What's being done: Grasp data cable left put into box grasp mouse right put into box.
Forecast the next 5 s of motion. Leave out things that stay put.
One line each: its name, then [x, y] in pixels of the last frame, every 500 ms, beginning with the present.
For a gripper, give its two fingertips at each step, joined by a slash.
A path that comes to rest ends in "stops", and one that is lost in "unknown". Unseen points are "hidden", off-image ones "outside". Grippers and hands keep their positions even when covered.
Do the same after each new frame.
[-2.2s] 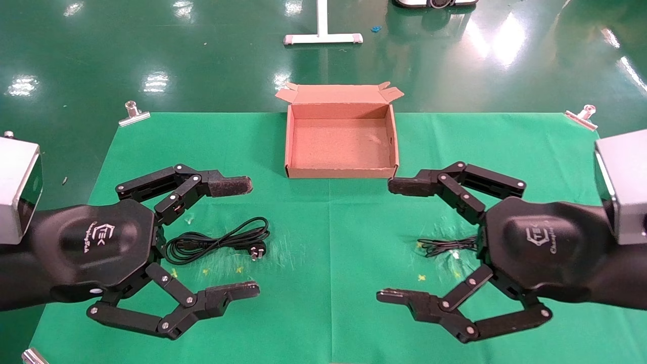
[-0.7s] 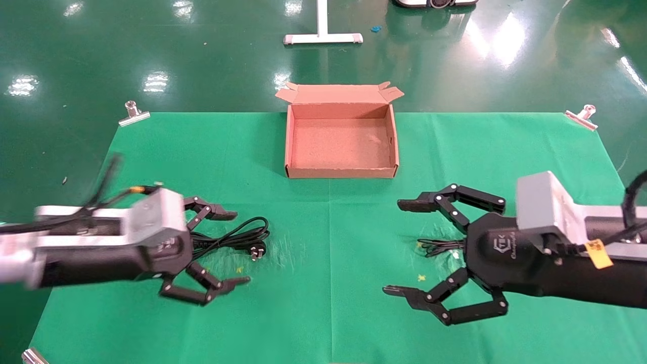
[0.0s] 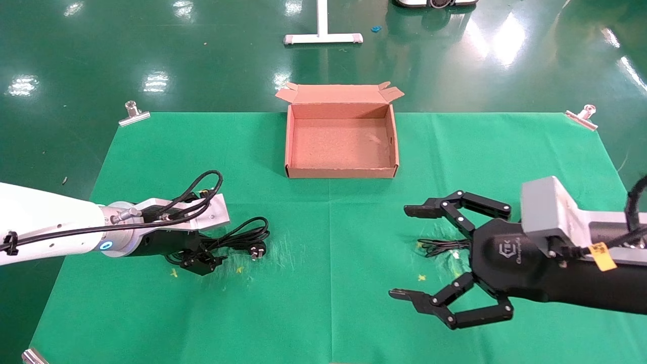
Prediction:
black coiled power cable: [217, 242] [217, 242] [217, 242] [217, 242] [217, 242] [217, 242] [218, 239] [218, 234] [235, 188] [255, 132] [336, 119]
black wired mouse: [483, 248] [483, 248] [483, 248] [483, 248] [483, 248] [483, 248] [484, 246] [485, 244] [500, 214] [519, 177] [512, 112]
robot's left gripper: [221, 256]/[214, 217] [217, 253]/[209, 214] [217, 252]/[209, 214] [217, 252]/[209, 214] [216, 252]/[209, 214] [217, 250]/[210, 216] [218, 243]/[213, 223] [217, 237]/[216, 229] [218, 226]/[217, 221] [261, 145]/[260, 140] [333, 134]/[331, 129]
robot's right gripper: [402, 285]/[412, 223] [407, 288]/[416, 228] [446, 278]/[457, 235] [445, 263]/[458, 225] [444, 258]/[457, 222] [443, 257]/[456, 224] [443, 251]/[451, 229] [444, 244]/[447, 236] [448, 227]/[449, 224] [483, 129]/[485, 127] [524, 52]/[526, 49]

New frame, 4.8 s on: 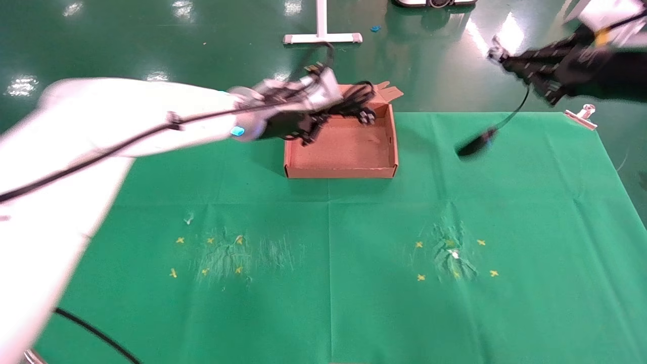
black coiled power cable: [333, 111] [342, 130] [338, 152] stops
black wired mouse: [493, 113] [539, 109] [482, 69] [437, 96] [393, 123] [356, 145] [351, 149] stops
robot's left gripper: [316, 129]/[314, 124] [336, 138]/[335, 133] [263, 98]/[258, 86] [210, 90]/[194, 64] [211, 95]/[189, 61] [210, 96]/[186, 60] [210, 97]/[187, 61] [210, 97]/[187, 61] [210, 97]/[187, 61] [213, 105]/[190, 70] [240, 160]/[218, 130]
robot's right gripper: [510, 75]/[513, 72] [526, 37]/[528, 34] [494, 19]/[496, 16] [396, 47]/[397, 43] [330, 88]/[330, 84] [353, 109]/[353, 106] [352, 110]/[353, 101] [348, 136]/[353, 109] [347, 175]/[358, 134] [353, 207]/[368, 156] [373, 246]/[385, 181]

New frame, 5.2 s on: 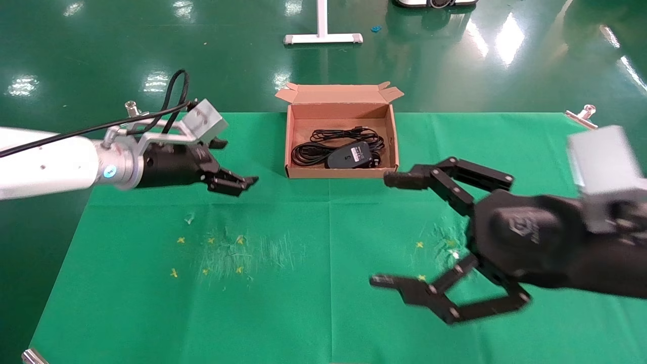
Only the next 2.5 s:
robot's left gripper: [252, 179]/[230, 150] [275, 213]/[256, 178] [275, 242]/[262, 189] [243, 288]/[240, 201] [244, 287]/[240, 201] [246, 284]/[242, 199]
robot's right gripper: [385, 266]/[394, 192] [396, 283]/[402, 200] stops

